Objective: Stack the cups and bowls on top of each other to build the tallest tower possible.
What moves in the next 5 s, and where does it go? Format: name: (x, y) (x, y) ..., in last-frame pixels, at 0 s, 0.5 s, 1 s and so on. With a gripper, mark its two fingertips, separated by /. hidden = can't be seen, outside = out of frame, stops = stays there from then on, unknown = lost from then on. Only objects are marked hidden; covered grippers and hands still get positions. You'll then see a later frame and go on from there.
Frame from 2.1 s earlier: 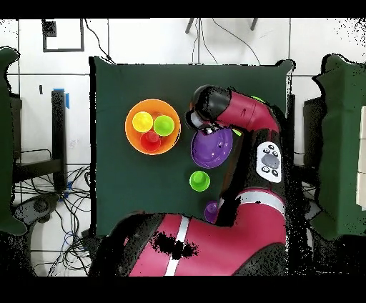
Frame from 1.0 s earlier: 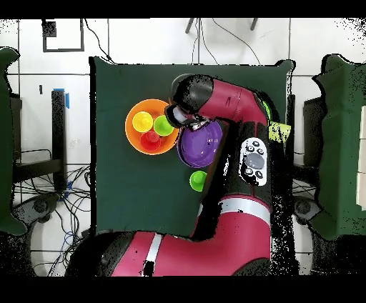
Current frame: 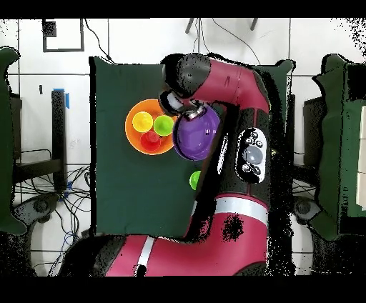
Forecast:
purple bowl: (198, 133) (196, 116) (188, 102) (174, 97) (162, 97) (156, 102) (152, 105) (152, 106) (152, 108) (149, 112) (149, 118)
pale yellow translucent cup: (269, 146) hidden (276, 136) (277, 134) (275, 136) (271, 144) (269, 146) (272, 142) (275, 137) (274, 138) (273, 141)
gripper: (186, 113)/(186, 113) (184, 93)/(184, 93) (173, 77)/(173, 77) (157, 71)/(157, 71) (145, 75)/(145, 75) (139, 83)/(139, 83) (137, 86)/(137, 86) (137, 87)/(137, 87) (140, 90)/(140, 90) (139, 97)/(139, 97) (138, 102)/(138, 102)

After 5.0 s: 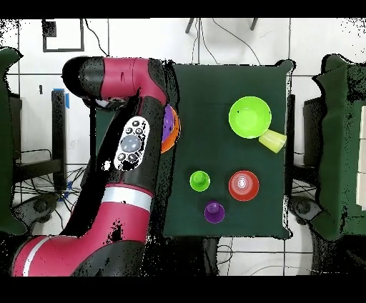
purple bowl: (149, 118) (153, 126) (157, 132) (158, 136) (160, 134) (158, 132) (156, 132) (154, 132) stops
gripper: (138, 102)/(138, 102) (141, 107)/(141, 107) (145, 114)/(145, 114) (148, 118)/(148, 118) (149, 116)/(149, 116) (147, 115)/(147, 115) (144, 115)/(144, 115) (142, 115)/(142, 115) (143, 117)/(143, 117) stops

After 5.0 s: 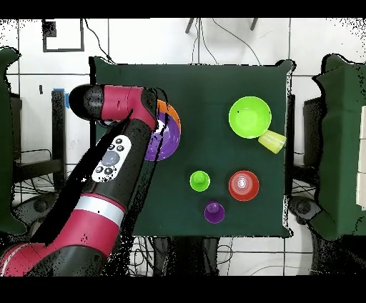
purple bowl: (154, 135) (154, 135) (154, 134) (154, 133) (155, 132) (157, 128) (156, 121) (155, 120) (153, 117) (149, 117) (147, 118)
gripper: (145, 118)/(145, 118) (145, 118)/(145, 118) (144, 116)/(144, 116) (145, 115)/(145, 115) (145, 114)/(145, 114) (146, 111)/(146, 111) (145, 106)/(145, 106) (142, 104)/(142, 104) (139, 102)/(139, 102) (135, 103)/(135, 103) (133, 105)/(133, 105)

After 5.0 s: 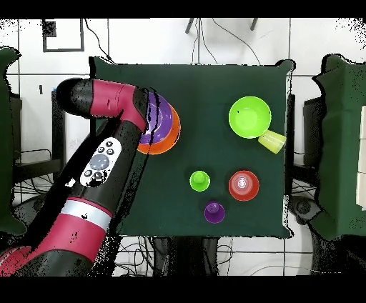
purple bowl: (147, 118) (143, 124) (140, 128) (140, 129) (141, 129) (142, 128) (145, 127) (153, 126) (158, 123) (160, 121) (160, 121)
gripper: (133, 105)/(133, 105) (129, 110)/(129, 110) (129, 112)/(129, 112) (129, 112)/(129, 112) (130, 111)/(130, 111) (132, 110)/(132, 110) (137, 108)/(137, 108) (143, 108)/(143, 108) (145, 103)/(150, 113) stops

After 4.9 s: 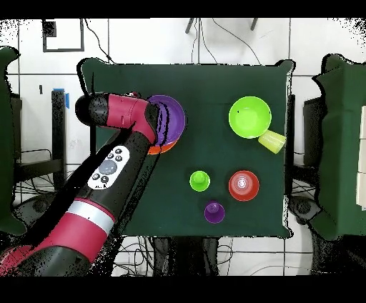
gripper: (146, 103)/(152, 113) (148, 105)/(153, 115) (145, 107)/(150, 118) (138, 104)/(144, 115) (138, 103)/(144, 115) (148, 107)/(152, 120) (175, 102)/(179, 116) (196, 101)/(200, 116) (206, 98)/(210, 112) (214, 92)/(218, 105) (219, 87)/(224, 100)

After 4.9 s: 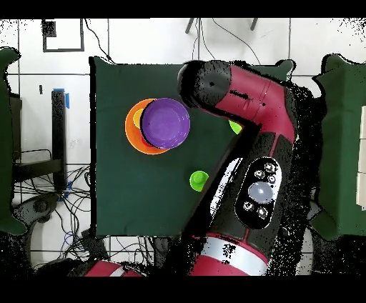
gripper: (219, 87)/(223, 100) (219, 88)/(224, 101) (212, 92)/(217, 104) (207, 96)/(212, 108) (204, 96)/(209, 107) (199, 94)/(204, 105) (194, 94)/(199, 105) stops

